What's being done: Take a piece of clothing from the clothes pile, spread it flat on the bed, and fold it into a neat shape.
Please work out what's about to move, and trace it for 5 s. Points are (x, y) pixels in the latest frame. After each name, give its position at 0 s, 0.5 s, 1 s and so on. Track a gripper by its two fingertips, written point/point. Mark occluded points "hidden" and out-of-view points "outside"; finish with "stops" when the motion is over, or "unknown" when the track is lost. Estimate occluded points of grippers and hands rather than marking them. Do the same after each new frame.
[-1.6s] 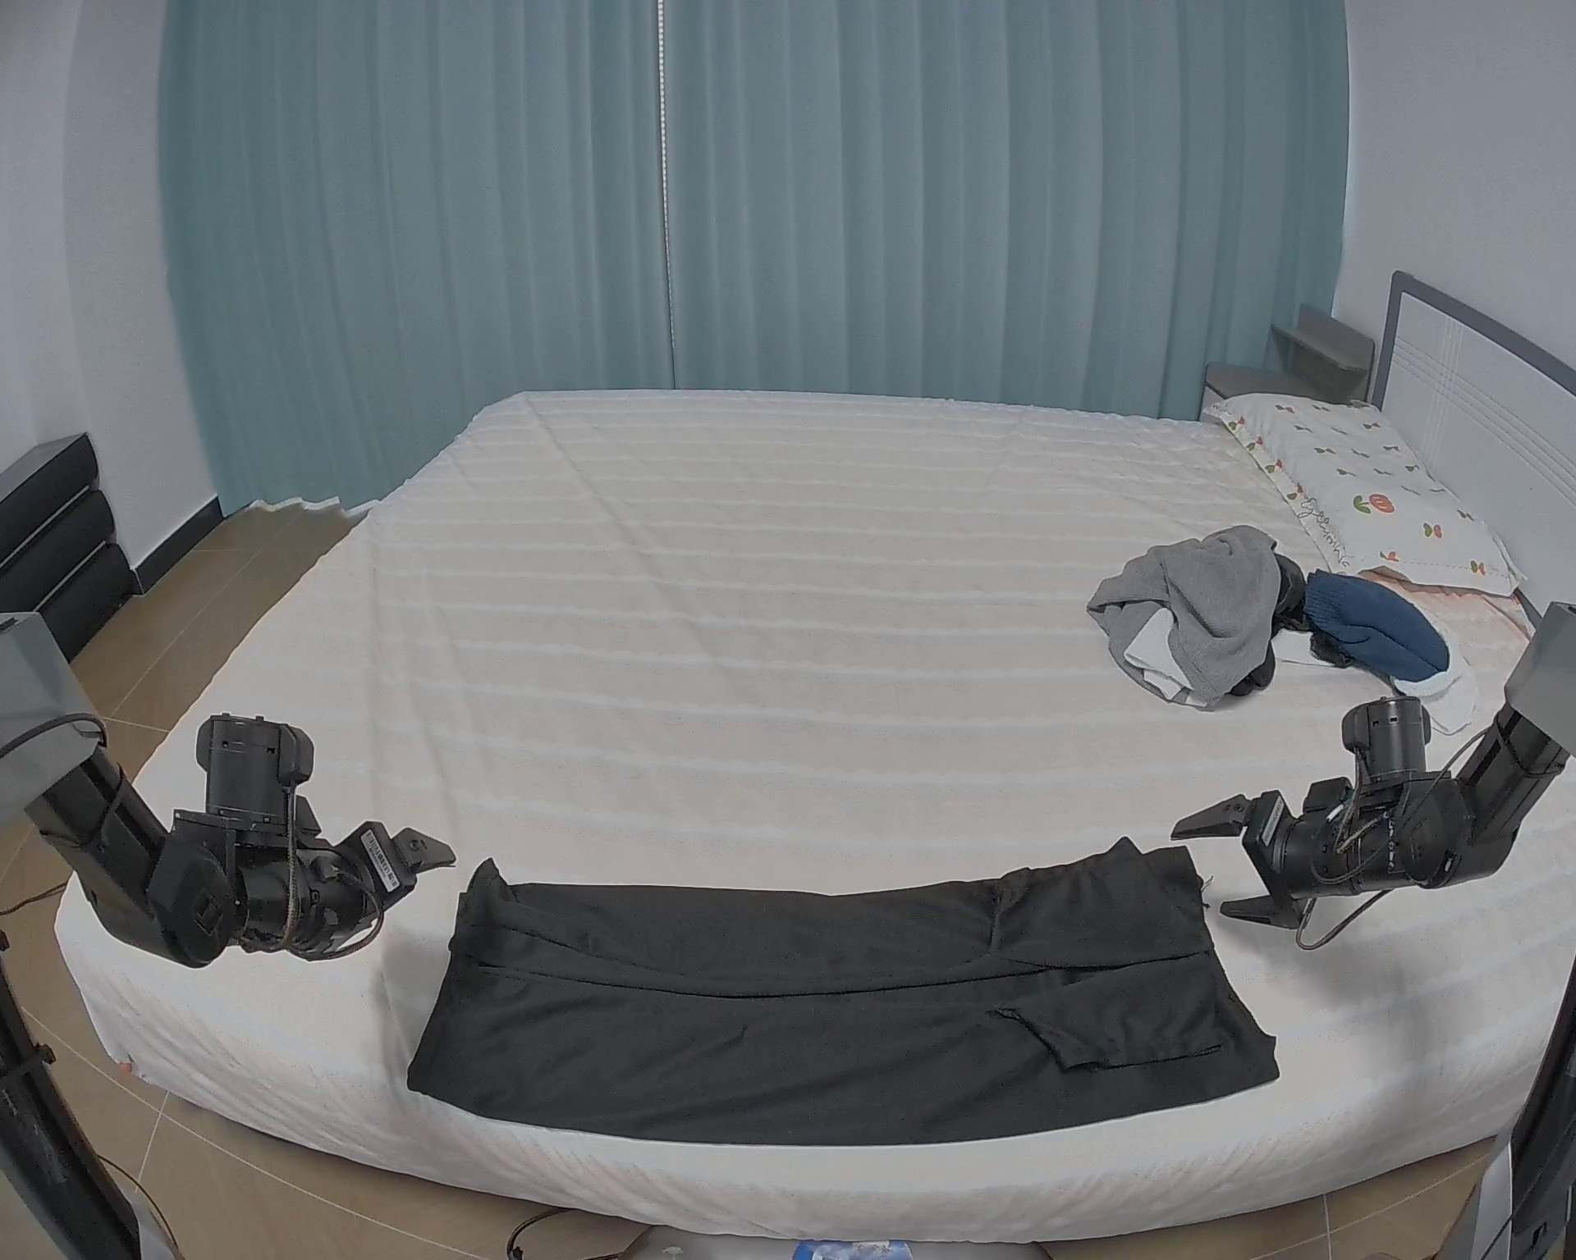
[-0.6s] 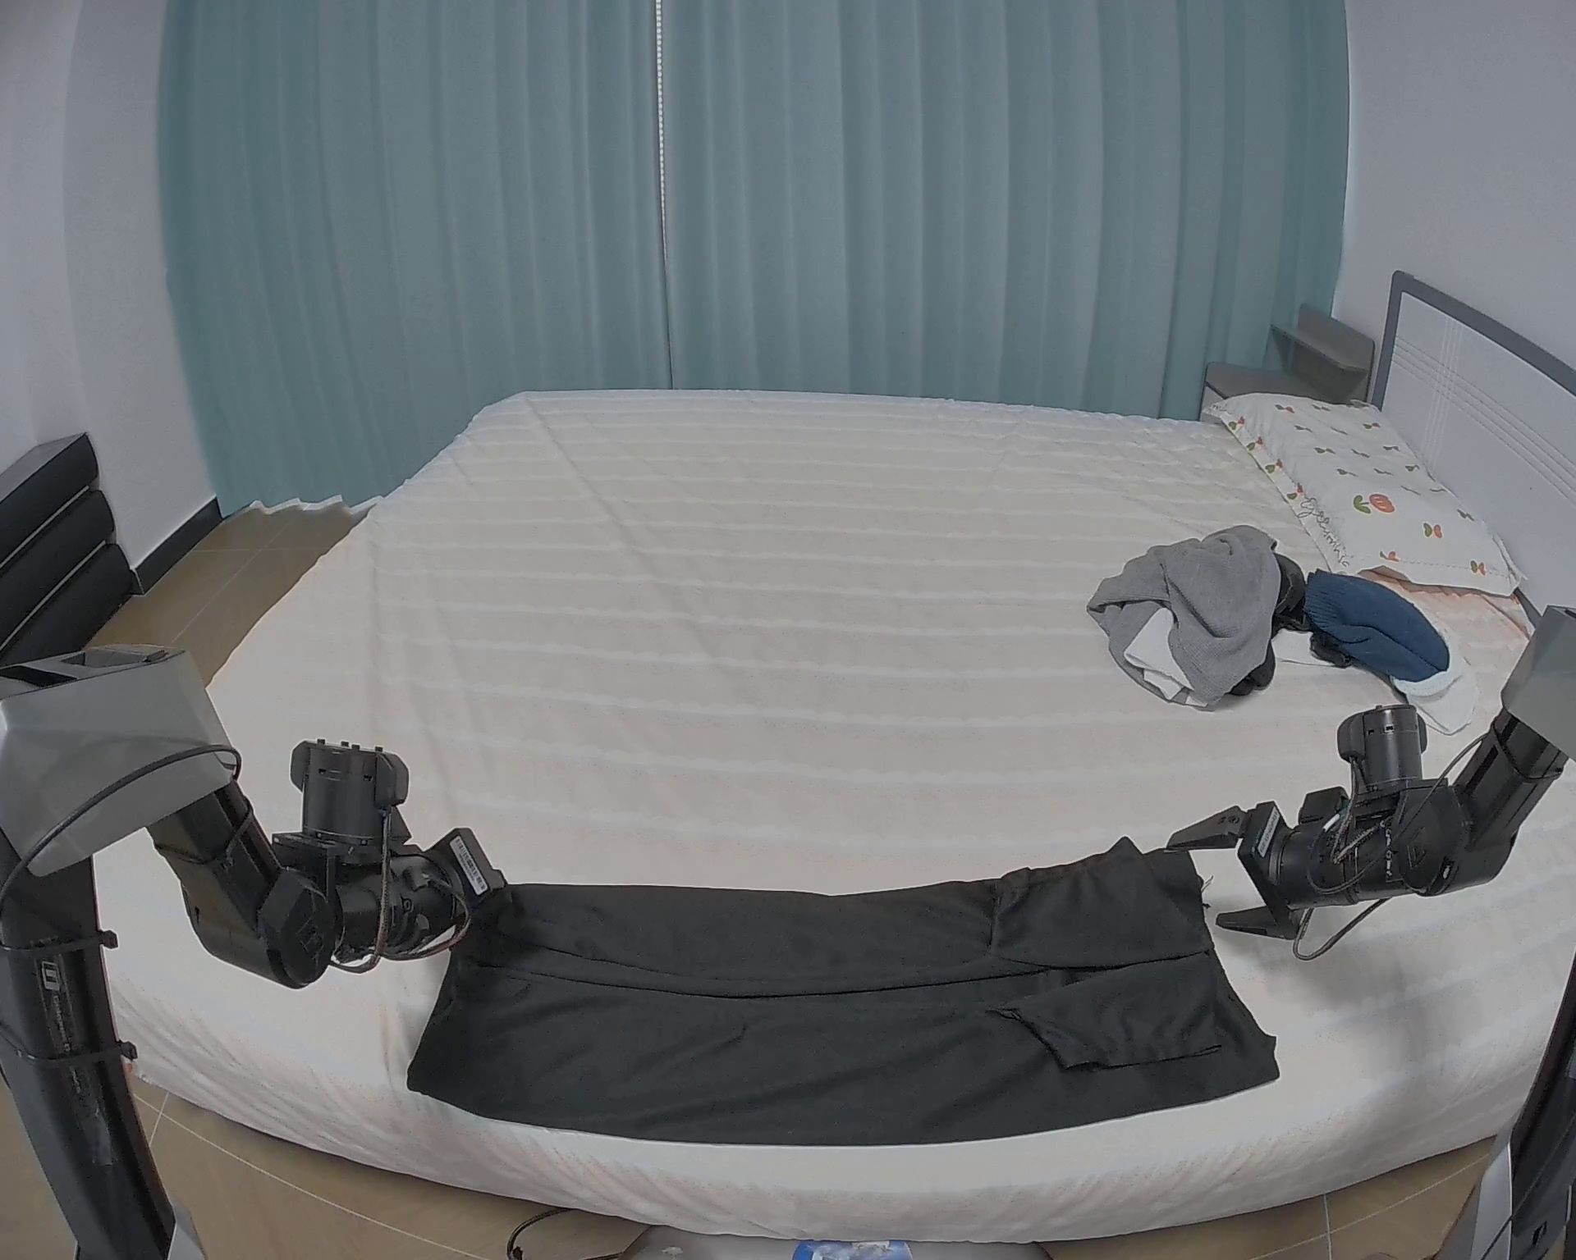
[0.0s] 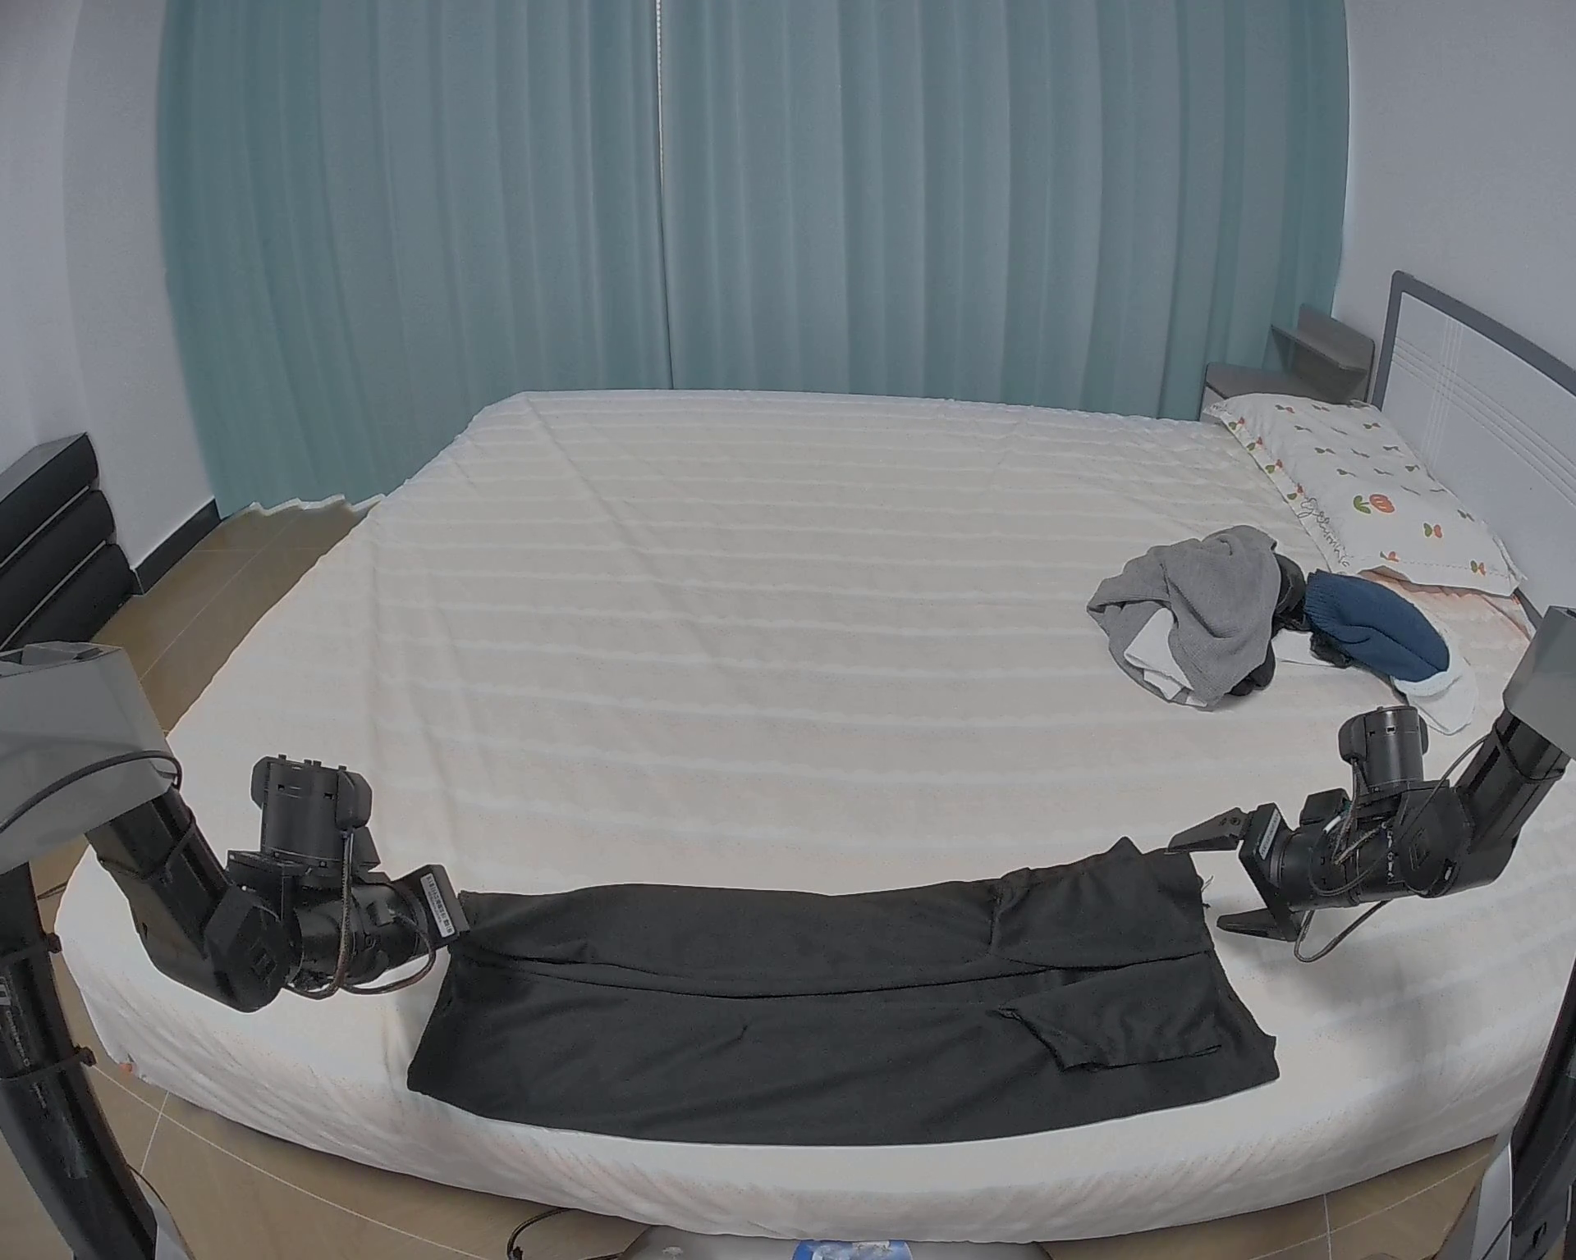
robot's left gripper: (452, 923)/(457, 921) (423, 928)/(465, 910) (395, 870)/(475, 813) (453, 880)/(529, 823) (482, 883)/(486, 880) (460, 853)/(464, 849) (459, 856)/(462, 852) (459, 860)/(463, 856) (460, 861)/(464, 857) (421, 888)/(488, 821) (437, 909)/(513, 850)
robot's right gripper: (1175, 838)/(1223, 911) (1175, 841)/(1223, 913) (1175, 837)/(1224, 909) (1171, 838)/(1220, 909) (1169, 832)/(1218, 903) (1167, 826)/(1218, 894) (1155, 832)/(1208, 895) (1183, 857)/(1187, 861) (1188, 837)/(1191, 842) (1177, 802)/(1225, 874) (1194, 801)/(1238, 878)

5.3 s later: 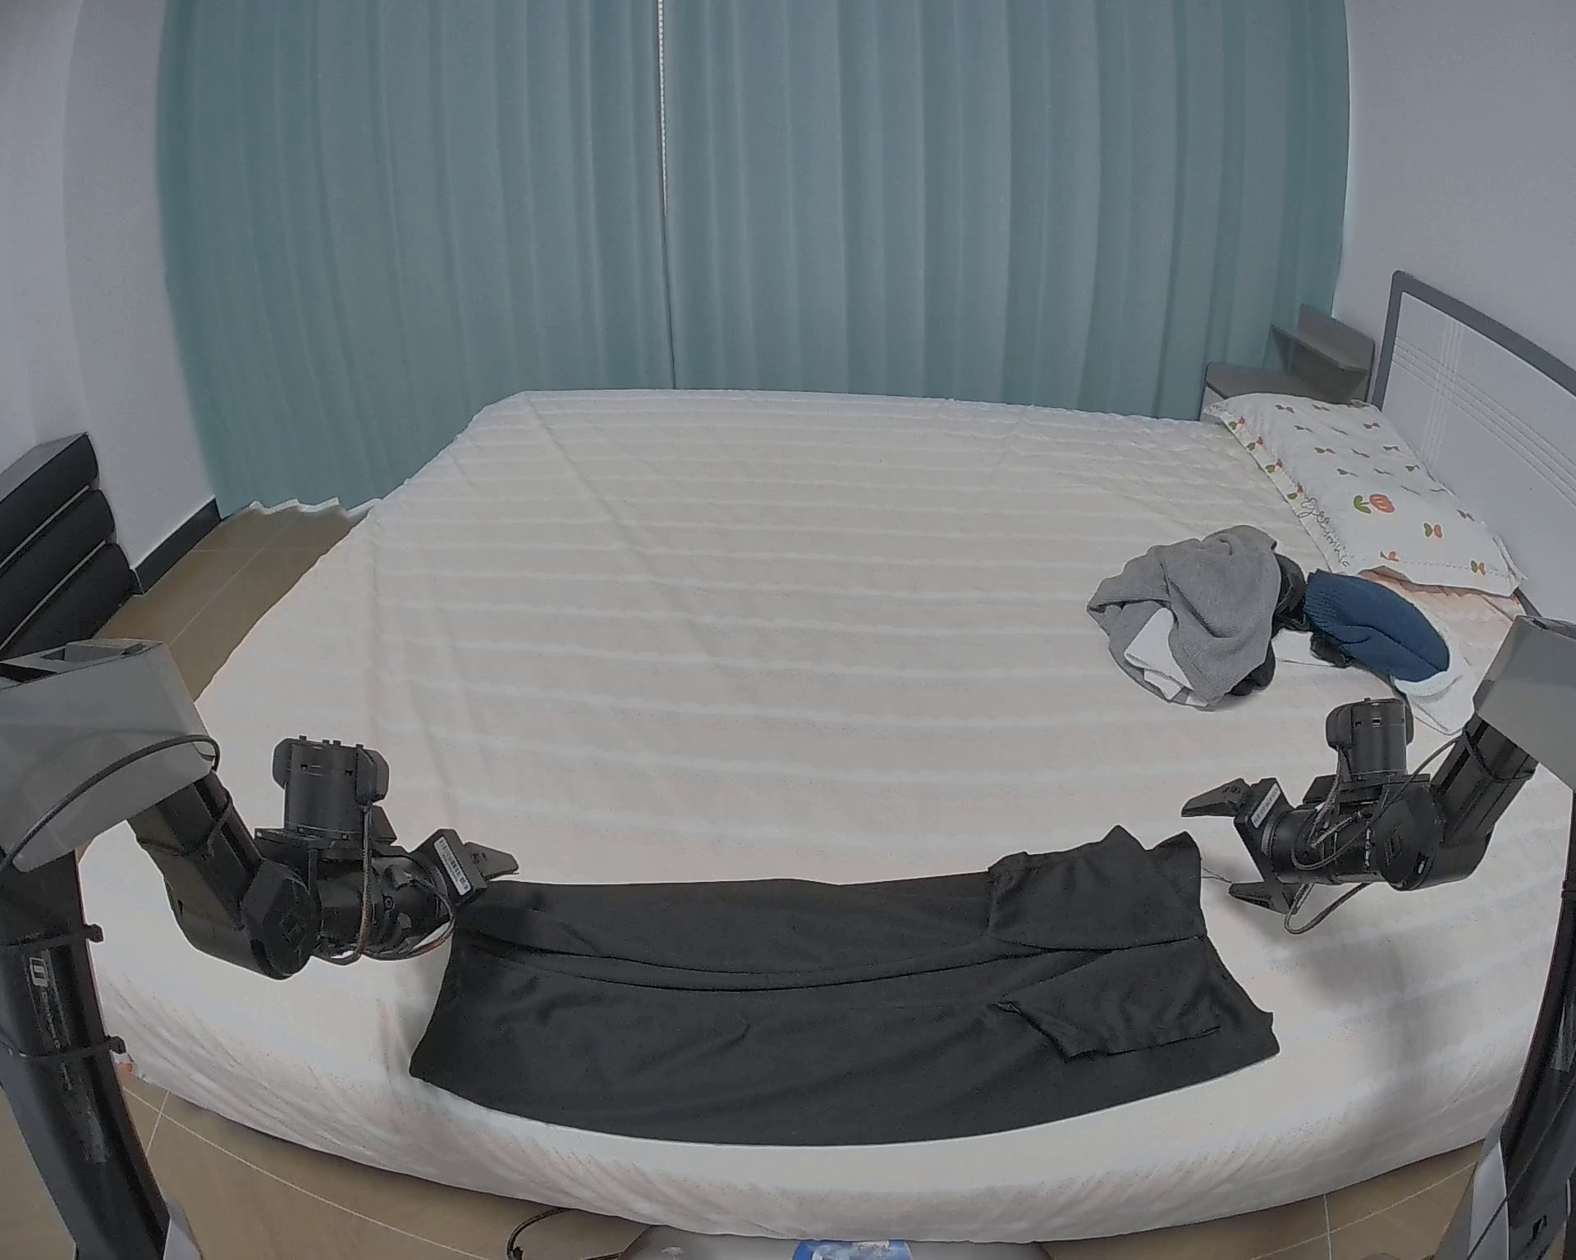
robot's left gripper: (464, 909)/(509, 875) (472, 862)/(476, 859) (472, 843)/(475, 839) (478, 848)/(488, 837) (467, 894)/(533, 834) (466, 874)/(536, 848) (471, 900)/(542, 883) (467, 892)/(538, 879) (484, 904)/(488, 903) (472, 881)/(476, 879) (463, 847)/(467, 845)
robot's right gripper: (1193, 801)/(1237, 877) (1194, 799)/(1238, 876) (1194, 799)/(1238, 876) (1193, 801)/(1238, 877) (1193, 802)/(1237, 879) (1191, 803)/(1235, 880) (1189, 804)/(1234, 880) (1189, 803)/(1234, 879) (1190, 802)/(1235, 878) (1193, 796)/(1239, 874) (1155, 804)/(1207, 886)

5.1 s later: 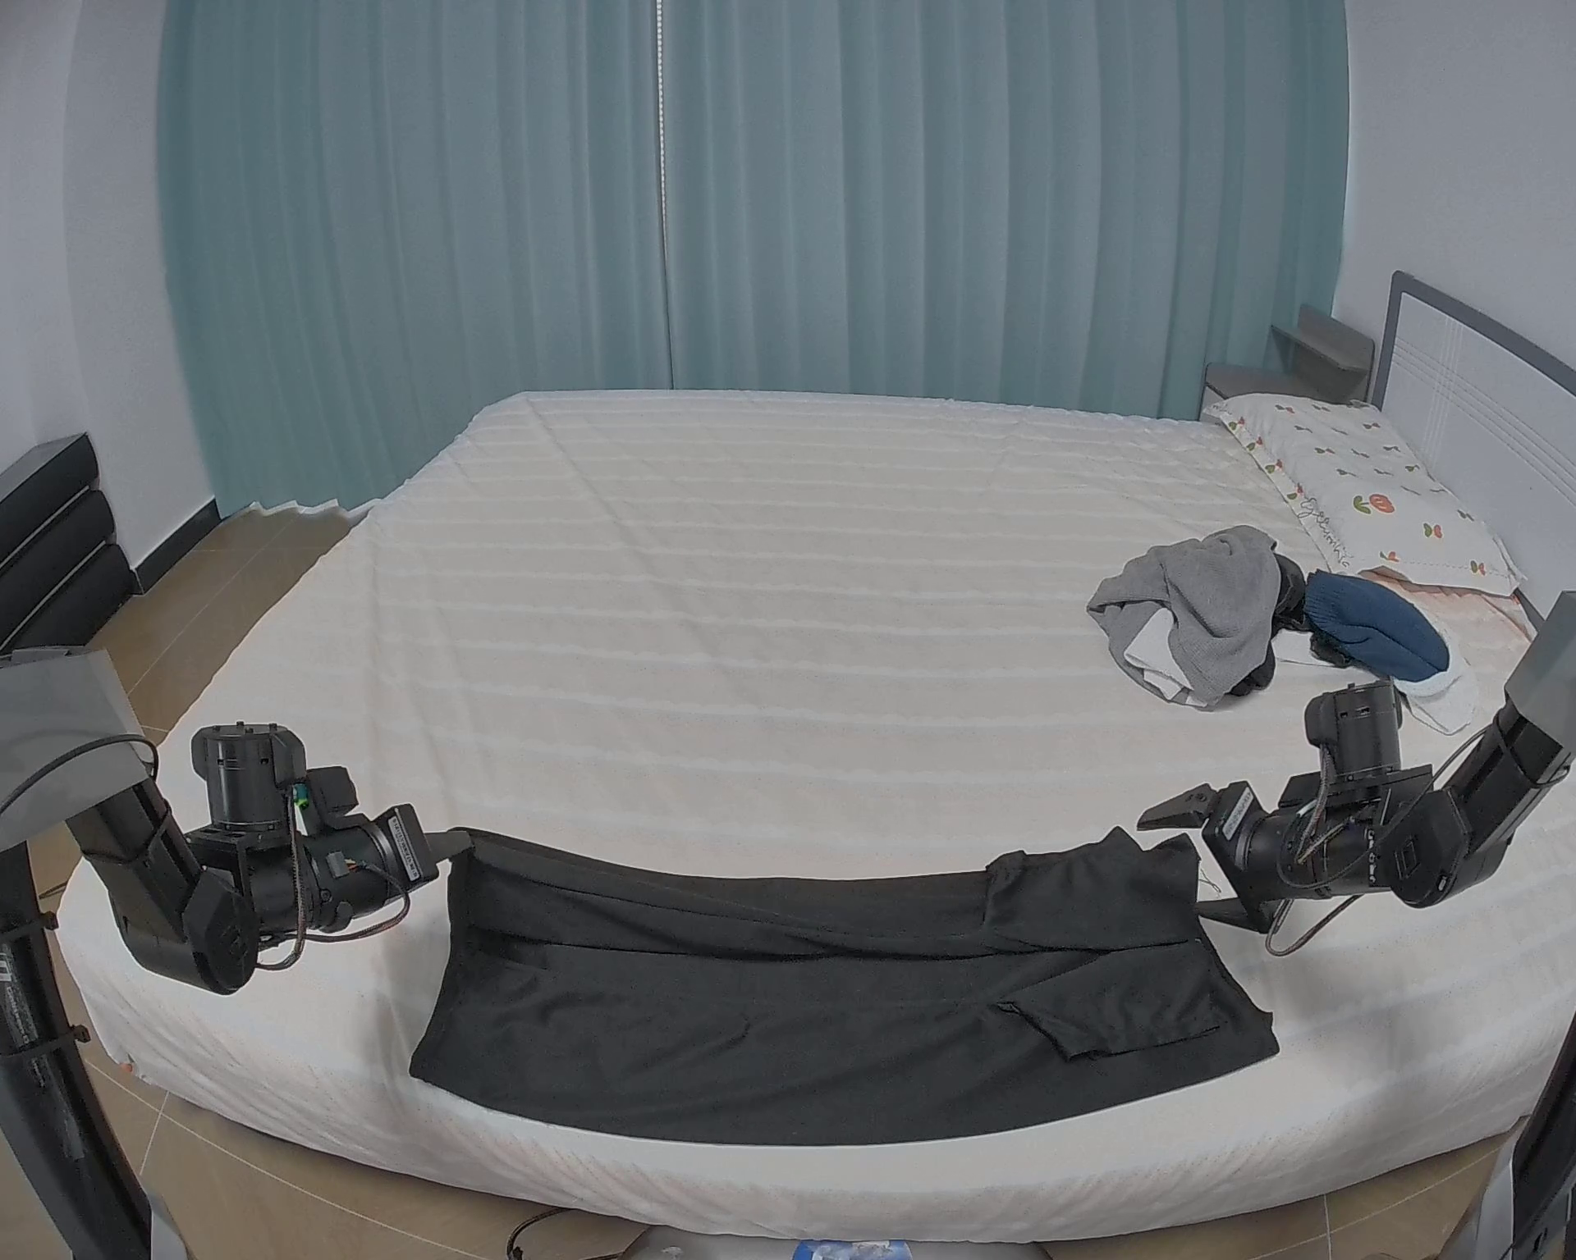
black shirt: (835, 989) (833, 988) (832, 987) (832, 987) (830, 985) (825, 951) (825, 941) (833, 959) (842, 994) stops
robot's left gripper: (465, 842)/(469, 839) (466, 832)/(470, 829) (466, 832)/(470, 829) (466, 831)/(470, 829) (462, 821)/(466, 818) (447, 770)/(451, 767) (441, 770)/(445, 767) (448, 821)/(452, 818) (448, 937)/(452, 935) (454, 964)/(459, 963) (455, 982)/(460, 981)
robot's right gripper: (1140, 817)/(1196, 900) (1099, 861)/(1163, 940) (1098, 873)/(1163, 949) (1133, 900)/(1143, 911) (1145, 837)/(1148, 841) (1147, 741)/(1150, 746) (1146, 723)/(1148, 727) (1154, 786)/(1157, 790) (1156, 865)/(1160, 868) (1160, 911)/(1164, 914) (1161, 933)/(1166, 935)

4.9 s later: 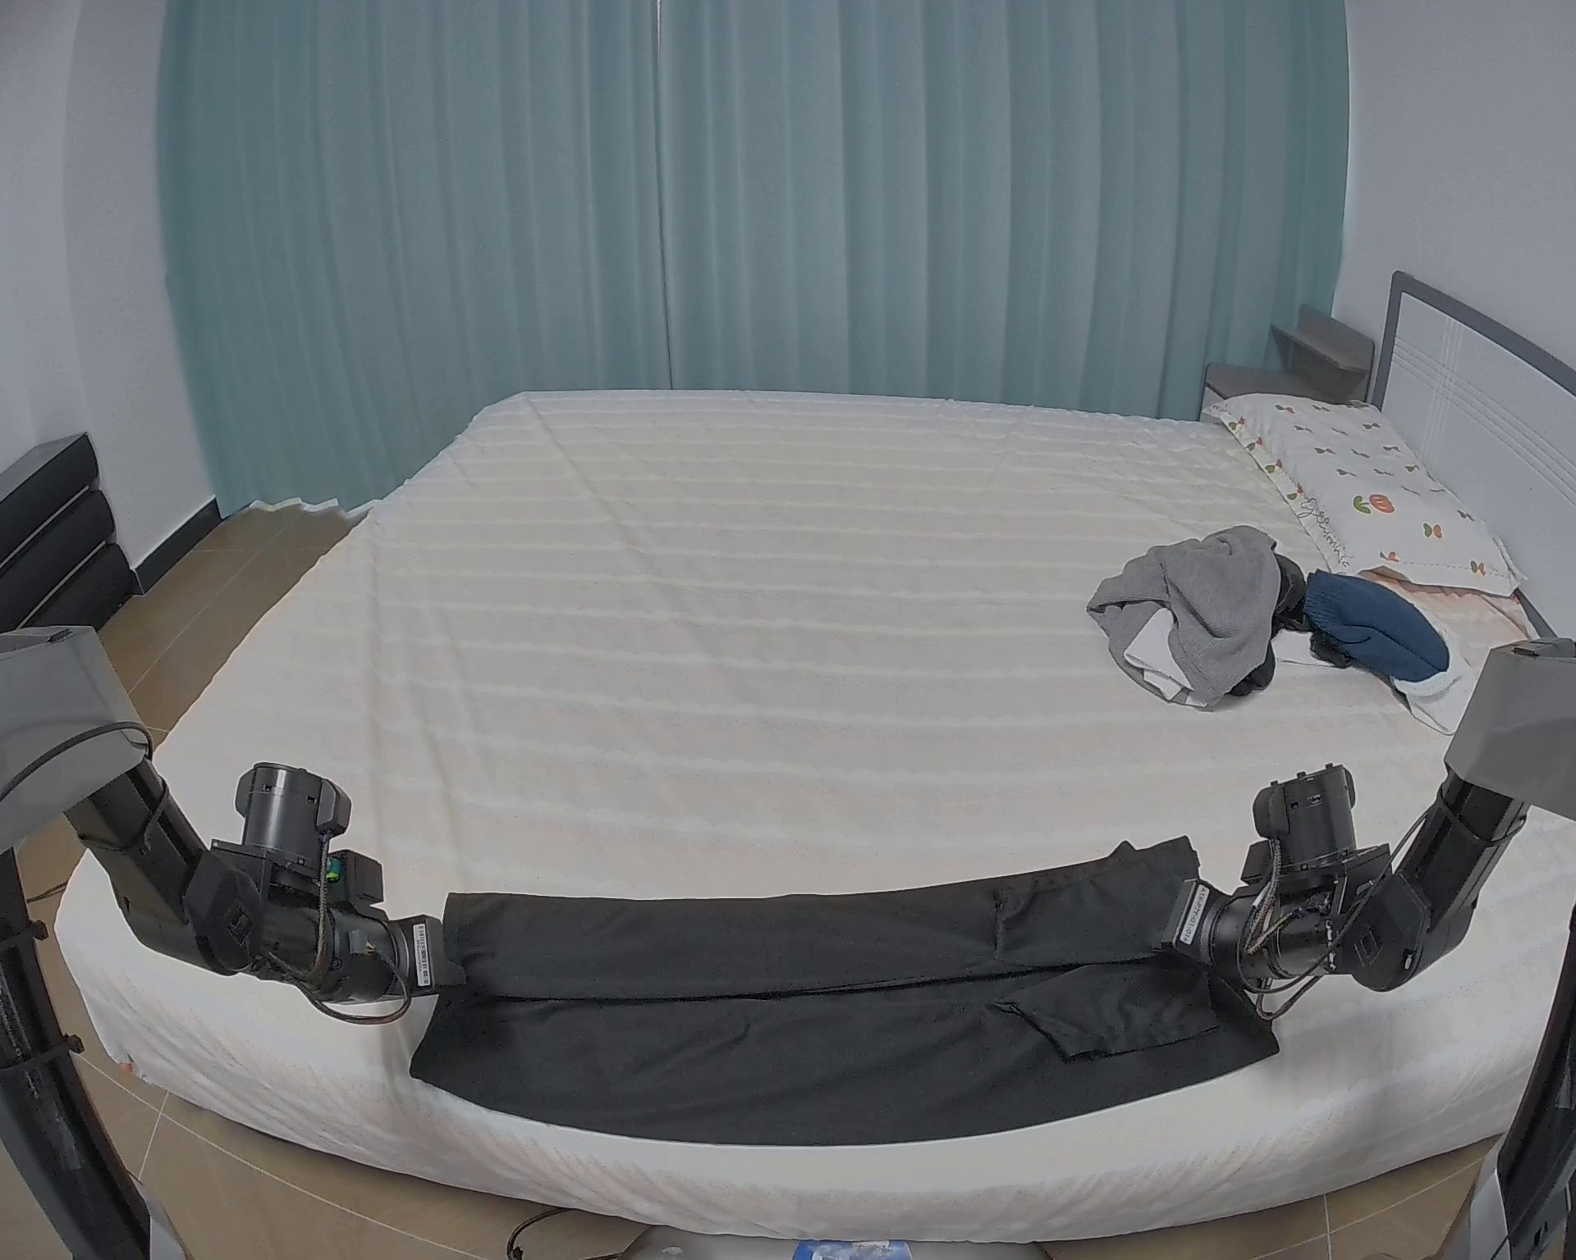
robot's left gripper: (455, 978)/(460, 977) (459, 991)/(465, 990) (423, 996)/(506, 985) (387, 948)/(476, 921) (430, 930)/(510, 878) (462, 909)/(466, 906) (451, 897)/(455, 894) (453, 900)/(457, 897) (436, 920)/(477, 887) (425, 898)/(496, 821) (492, 948)/(569, 880)
robot's right gripper: (1161, 932)/(1165, 934) (1161, 941)/(1166, 943) (1126, 914)/(1205, 953) (1183, 835)/(1255, 889) (1189, 816)/(1252, 880) (1179, 812)/(1237, 879) (1163, 804)/(1214, 868) (1185, 831)/(1188, 835) (1164, 800)/(1211, 869) (1190, 798)/(1235, 874) (1193, 803)/(1236, 882)

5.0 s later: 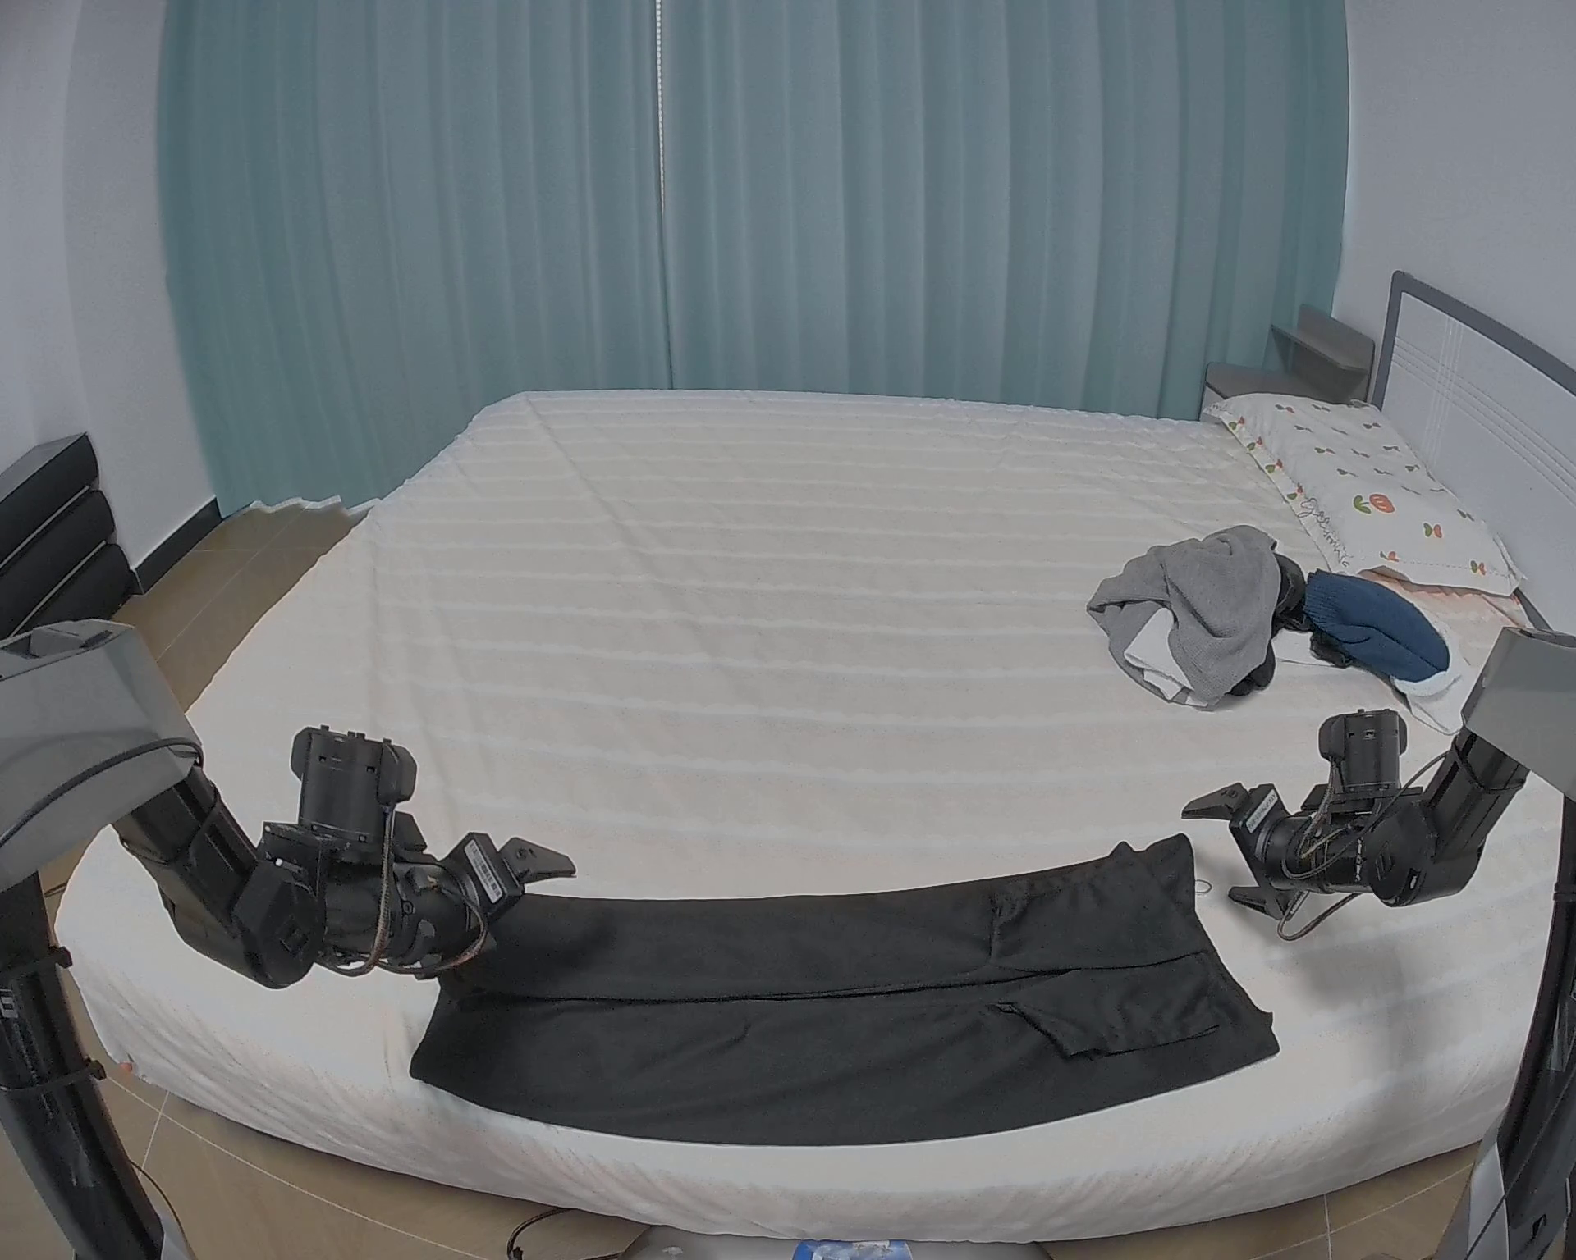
black shirt: (842, 999) (842, 999) (842, 986) (842, 972) (842, 960) (842, 960) (842, 960) (843, 960) (844, 960) (849, 944) (854, 924)
robot's left gripper: (492, 948)/(569, 880) (480, 984)/(564, 930) (448, 940)/(531, 884) (439, 945)/(521, 889) (432, 941)/(520, 914) (441, 936)/(529, 912) (456, 946)/(546, 926) (478, 949)/(531, 938) (496, 943)/(504, 941) (496, 922)/(504, 919) (508, 881)/(516, 877)

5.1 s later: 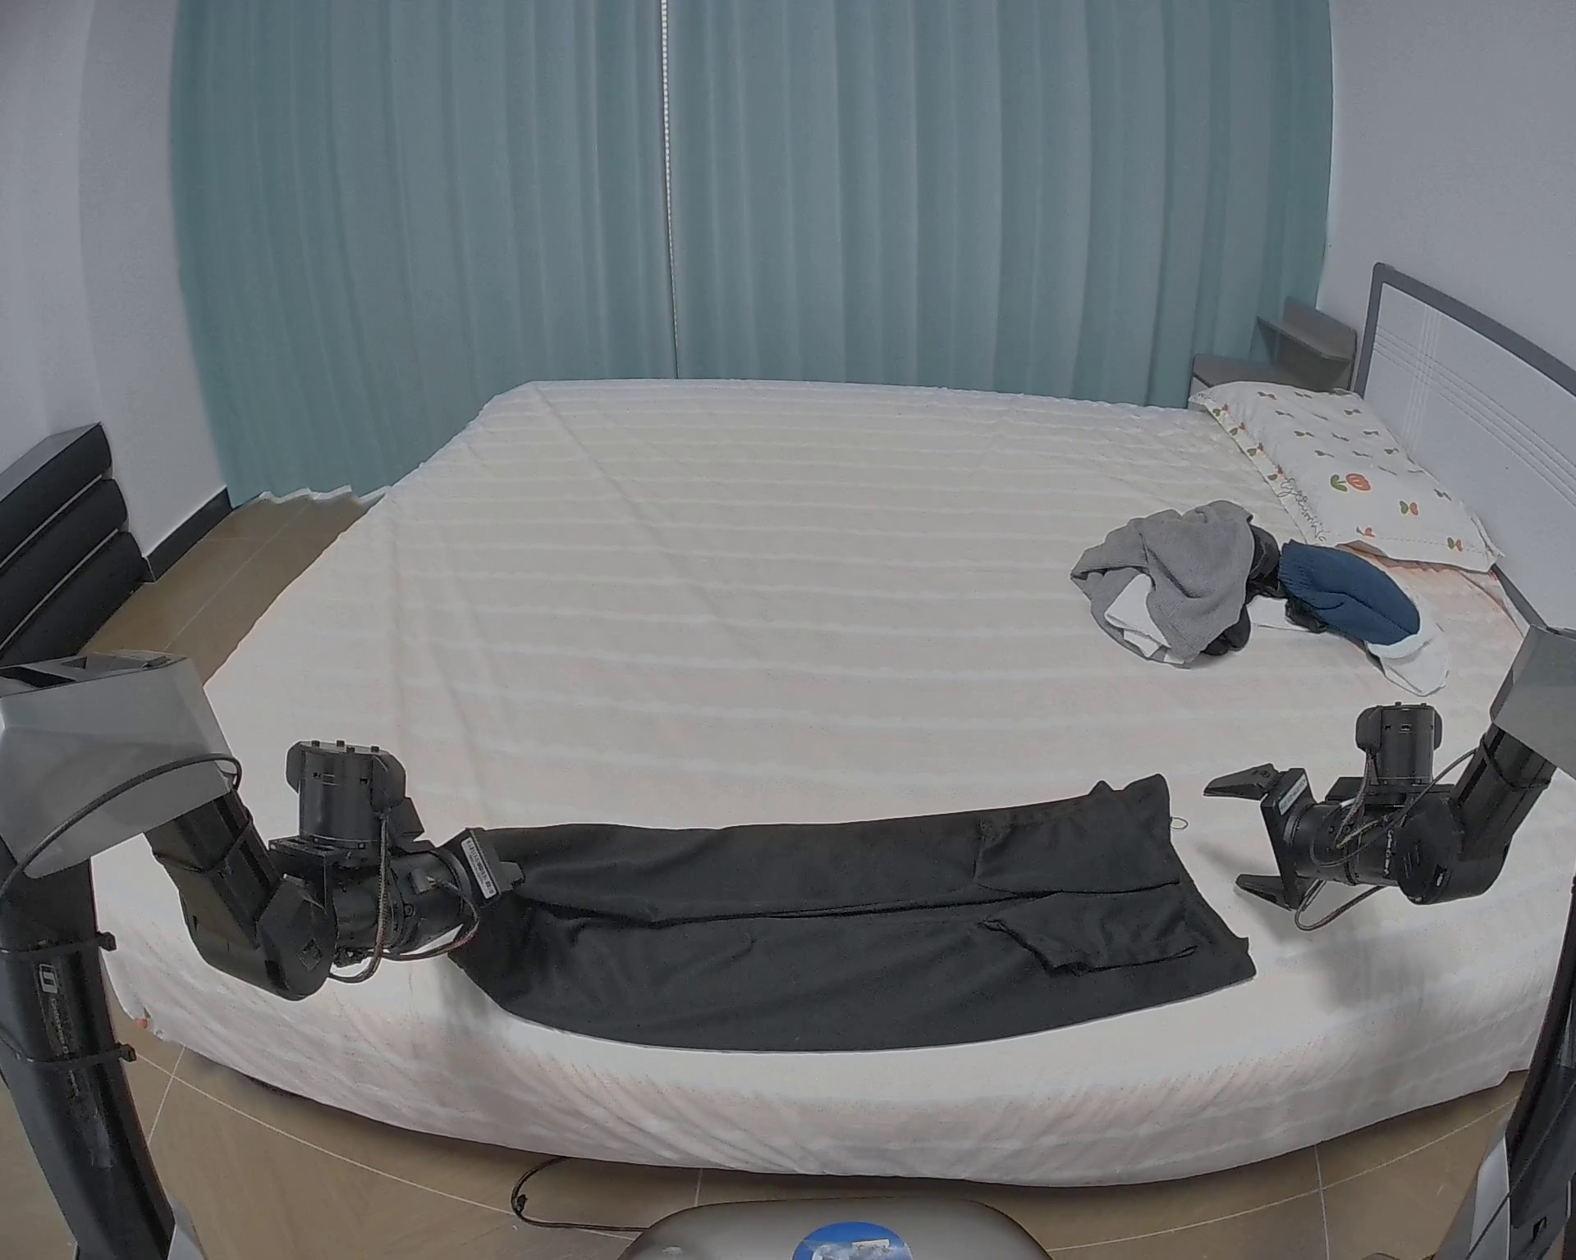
black shirt: (855, 920) (813, 923) (751, 928) (687, 930) (639, 942) (635, 934) (642, 921) (663, 912) (708, 909) (800, 911) (899, 911)
robot's left gripper: (511, 877)/(519, 872) (537, 851)/(546, 846) (567, 825)/(576, 820) (670, 798)/(680, 793) (740, 823)/(752, 817) (694, 866)/(800, 809) (564, 881)/(648, 799) (498, 877)/(553, 785) (495, 889)/(541, 796) (498, 896)/(545, 805) (502, 900)/(552, 811)
robot's right gripper: (1213, 780)/(1242, 867) (1212, 787)/(1241, 874) (1210, 789)/(1240, 876) (1208, 793)/(1239, 879) (1204, 798)/(1236, 883) (1202, 800)/(1235, 885) (1201, 803)/(1234, 887) (1199, 806)/(1234, 888) (1173, 789)/(1210, 869) (1061, 817)/(1116, 889) (1037, 859)/(1105, 915)

